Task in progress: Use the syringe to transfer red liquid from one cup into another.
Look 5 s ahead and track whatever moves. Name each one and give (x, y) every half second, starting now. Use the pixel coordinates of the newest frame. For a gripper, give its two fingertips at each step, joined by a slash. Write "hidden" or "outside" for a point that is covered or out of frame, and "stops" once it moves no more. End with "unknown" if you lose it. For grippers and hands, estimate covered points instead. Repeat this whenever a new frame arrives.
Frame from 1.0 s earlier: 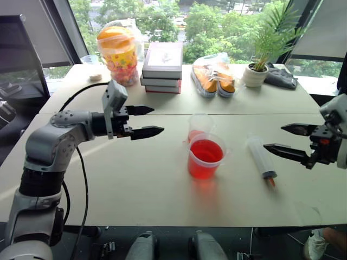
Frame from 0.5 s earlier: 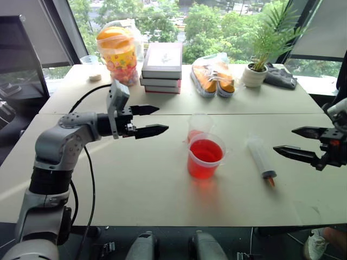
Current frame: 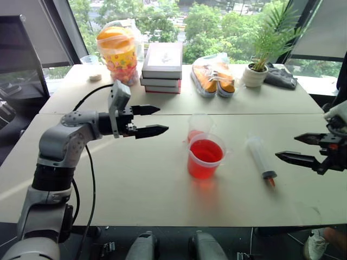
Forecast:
large clear syringe with orange tip: (261, 159) (261, 159) (260, 158) (263, 137) (274, 36) (217, 116) (214, 122) (213, 124) (214, 123) (217, 114) (220, 98)
left gripper: (169, 128)/(161, 109) (178, 130)/(171, 110) (177, 130)/(169, 110) (178, 128)/(168, 109) (182, 115)/(174, 96) (190, 110)/(184, 90) (220, 105)/(214, 83) (229, 101)/(226, 91) (231, 96)/(228, 92) (226, 92)/(223, 86) (210, 93)/(206, 82)
right gripper: (275, 154)/(294, 138) (253, 144)/(259, 140) (244, 152)/(250, 147) (249, 131)/(261, 124) (262, 22)/(290, 18) (205, 112)/(227, 108) (202, 119)/(223, 113) (201, 121)/(222, 116) (202, 121)/(223, 116) (204, 115)/(225, 110) (206, 101)/(228, 96)

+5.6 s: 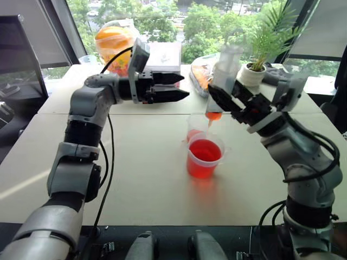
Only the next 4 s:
large clear syringe with orange tip: (224, 79) (214, 76) (207, 90) (204, 93) (201, 95) (199, 97) (216, 86) (244, 68) (256, 82)
left gripper: (190, 94)/(185, 77) (197, 79)/(189, 64) (216, 60)/(208, 50) (218, 63)/(215, 59) (215, 66)/(212, 63) (212, 69)/(209, 66) (200, 81)/(195, 74) (182, 102)/(173, 89) (176, 113)/(165, 99)
right gripper: (208, 84)/(232, 79) (201, 77)/(221, 72) (195, 91)/(213, 87) (193, 94)/(211, 89) (191, 93)/(208, 88) (189, 93)/(206, 88) (205, 81)/(220, 77) (232, 62)/(242, 58) (244, 77)/(251, 74)

